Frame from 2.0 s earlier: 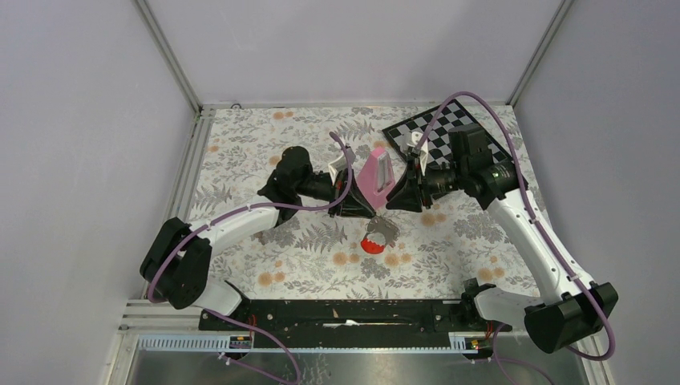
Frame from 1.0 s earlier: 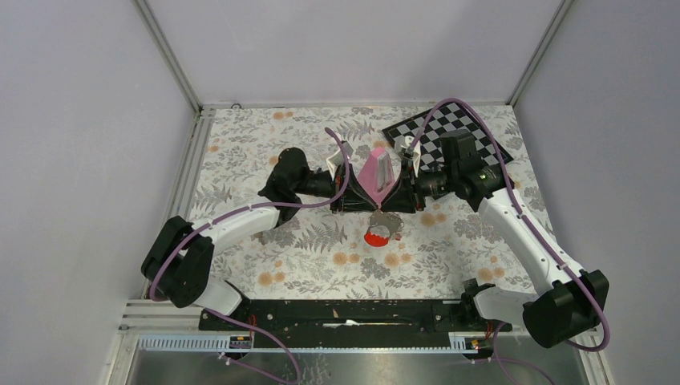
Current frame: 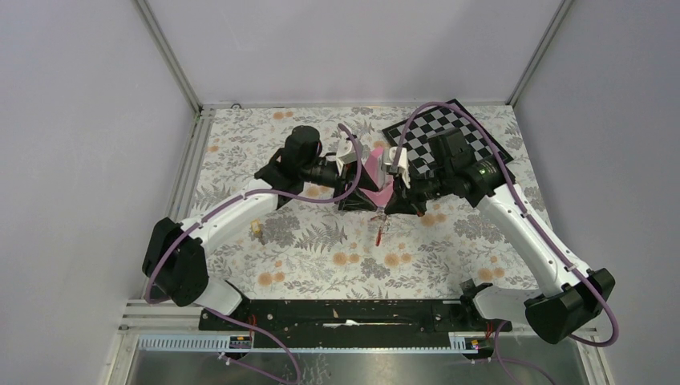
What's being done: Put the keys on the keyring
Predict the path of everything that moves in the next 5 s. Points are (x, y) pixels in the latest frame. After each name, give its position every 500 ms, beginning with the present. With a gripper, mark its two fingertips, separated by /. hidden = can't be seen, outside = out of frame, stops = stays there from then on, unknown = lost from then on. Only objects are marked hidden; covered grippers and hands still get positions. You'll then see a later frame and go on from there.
robot's left gripper: (379, 190)/(378, 207) (378, 206)/(376, 217) (388, 207)/(387, 214) (388, 212)/(387, 217) (386, 215)/(386, 215) (378, 217)/(378, 217) (378, 210)/(378, 210) (383, 216)/(383, 216) (388, 213)/(388, 213) (389, 202)/(389, 202) (388, 204)/(388, 204)
robot's right gripper: (385, 211)/(385, 211) (392, 211)/(392, 211) (390, 211)/(390, 211) (389, 211)/(389, 211) (389, 213)/(390, 209) (397, 211)/(399, 201) (394, 212)/(396, 201) (386, 209)/(386, 203) (387, 214)/(387, 212) (392, 214)/(394, 208) (394, 211)/(396, 203)

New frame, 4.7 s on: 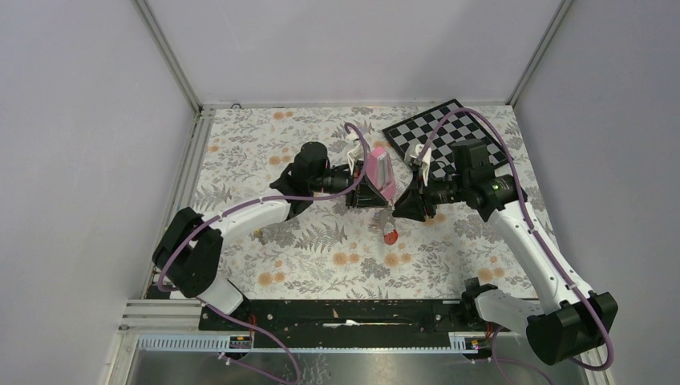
metal keyring with red grip and keys: (390, 227) (391, 224) (384, 221) (382, 226) (381, 228) (379, 228) (379, 228) (377, 233) (367, 244) (353, 250) (351, 254)
robot's left gripper: (388, 204)/(388, 204) (385, 205)/(385, 205) (385, 201)/(385, 201) (384, 204)/(384, 204) (382, 207)/(382, 207) (382, 207)/(382, 207) (382, 207)/(382, 207) (378, 211)/(378, 211) (366, 232)/(366, 232) (355, 230)/(355, 230) (351, 232)/(351, 232)

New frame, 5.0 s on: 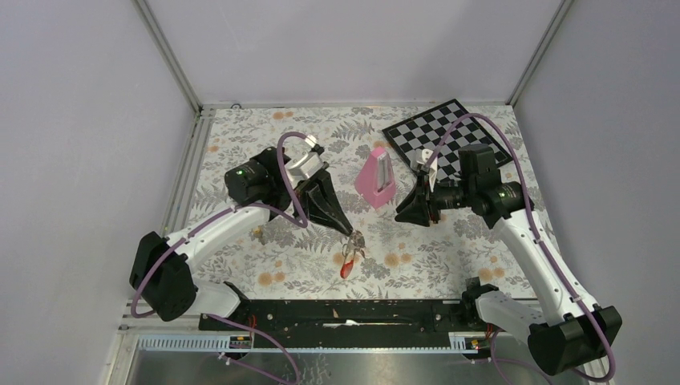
metal keyring with red grip and keys: (352, 254) (357, 241) (364, 228) (373, 220) stops
robot's left gripper: (351, 231)/(351, 232) (354, 223)/(354, 223) (366, 201)/(366, 201) (375, 195)/(375, 195) (375, 194)/(375, 195) (375, 195)/(375, 195) (376, 195)/(376, 195) (376, 195)/(376, 195) (375, 197)/(375, 197) (374, 189)/(375, 195) (367, 183)/(367, 198)
robot's right gripper: (395, 218)/(396, 210) (394, 201)/(394, 192) (385, 190)/(385, 182) (386, 196)/(386, 186) (384, 207)/(384, 196) (382, 209)/(382, 199) (380, 207)/(381, 197) (380, 202)/(381, 199) stops

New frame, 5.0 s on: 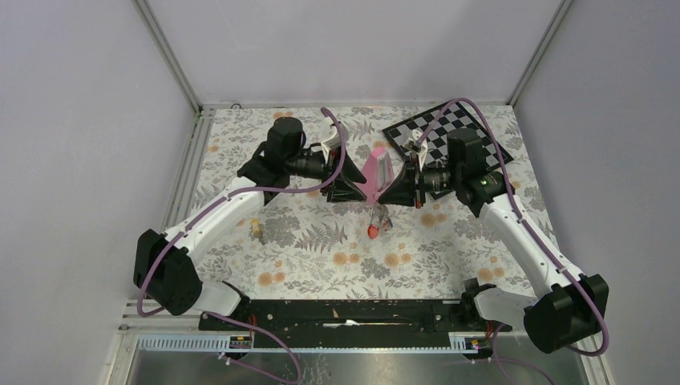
metal keyring with red grip and keys: (377, 220) (378, 219) (371, 219) (368, 214) (380, 221) (382, 224) (374, 223) (376, 216) (378, 208) (378, 203) (373, 208)
robot's left gripper: (367, 182)/(367, 197) (375, 190)/(374, 198) (378, 197)/(378, 197) (375, 194)/(375, 194) (374, 200)/(374, 200) (377, 207)/(377, 207) (377, 206)/(377, 206) (376, 198)/(376, 203) (367, 184)/(368, 193) (373, 177)/(374, 181) (375, 177)/(375, 179)
robot's right gripper: (379, 199)/(379, 199) (379, 197)/(379, 197) (379, 197)/(379, 197) (384, 209)/(385, 199) (384, 202)/(385, 188) (380, 199)/(380, 189) (379, 204)/(379, 196) (379, 198)/(379, 198) (379, 184)/(379, 184) stops

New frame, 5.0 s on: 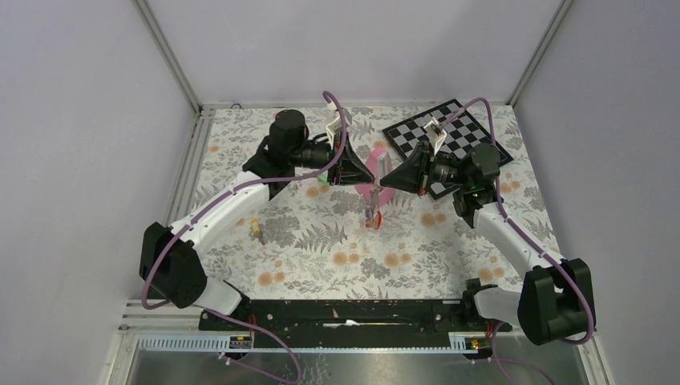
metal keyring with red grip and keys: (373, 208) (374, 208) (374, 210) (379, 212) (379, 221) (381, 224) (383, 227) (379, 218) stops
robot's left gripper: (375, 177)/(375, 180) (378, 180)/(378, 183) (380, 184)/(380, 185) (378, 192)/(378, 192) (379, 201)/(379, 201) (380, 205)/(380, 205) (380, 200)/(380, 201) (378, 192)/(378, 196) stops
robot's right gripper: (380, 181)/(380, 181) (381, 181)/(381, 181) (381, 182)/(381, 182) (381, 187)/(381, 184) (384, 198)/(384, 189) (381, 203)/(381, 200) (381, 198)/(381, 198) (383, 186)/(383, 186) stops

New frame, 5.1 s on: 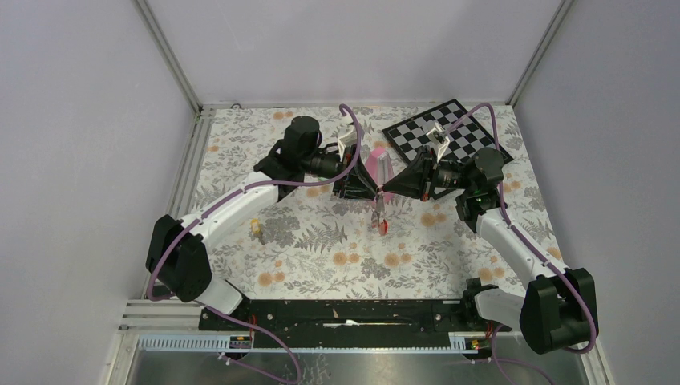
robot's left gripper: (380, 191)/(379, 198) (379, 194)/(378, 202) (380, 194)/(380, 202) (383, 195)/(383, 198) (382, 199)/(382, 199) (383, 206)/(383, 206) (382, 209)/(382, 210) (384, 209)/(384, 209) (372, 198)/(372, 206) (380, 185)/(380, 194) (375, 181)/(375, 188)
robot's right gripper: (383, 186)/(383, 186) (383, 186)/(383, 186) (383, 187)/(383, 187) (383, 188)/(383, 188) (383, 192)/(383, 191) (386, 202)/(386, 193) (384, 204)/(384, 198) (383, 202)/(383, 202) (383, 186)/(383, 186) stops

